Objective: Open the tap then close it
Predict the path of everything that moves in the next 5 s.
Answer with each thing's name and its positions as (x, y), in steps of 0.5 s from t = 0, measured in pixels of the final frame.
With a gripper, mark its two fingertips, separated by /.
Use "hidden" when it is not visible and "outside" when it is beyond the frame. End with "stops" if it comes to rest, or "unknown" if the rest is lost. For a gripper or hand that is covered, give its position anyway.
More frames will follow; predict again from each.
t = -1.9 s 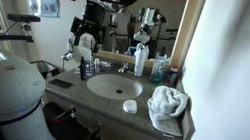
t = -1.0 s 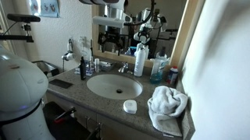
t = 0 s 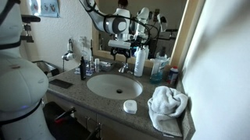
gripper: (126, 62)/(115, 60) (129, 64)/(119, 62) (130, 64)/(121, 63) (126, 64)/(123, 63) (126, 63)/(123, 63) (126, 60)/(123, 60) stops

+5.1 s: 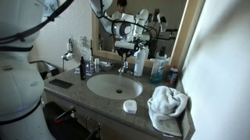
gripper: (126, 60)/(123, 60) (126, 60)/(123, 60) (126, 60)/(123, 60) (126, 61)/(123, 60) (126, 61)/(123, 60) (126, 63)/(123, 62) (126, 64)/(123, 64) (126, 65)/(123, 64) (125, 69)/(119, 67) (127, 65)/(116, 62) (126, 53)/(114, 50)

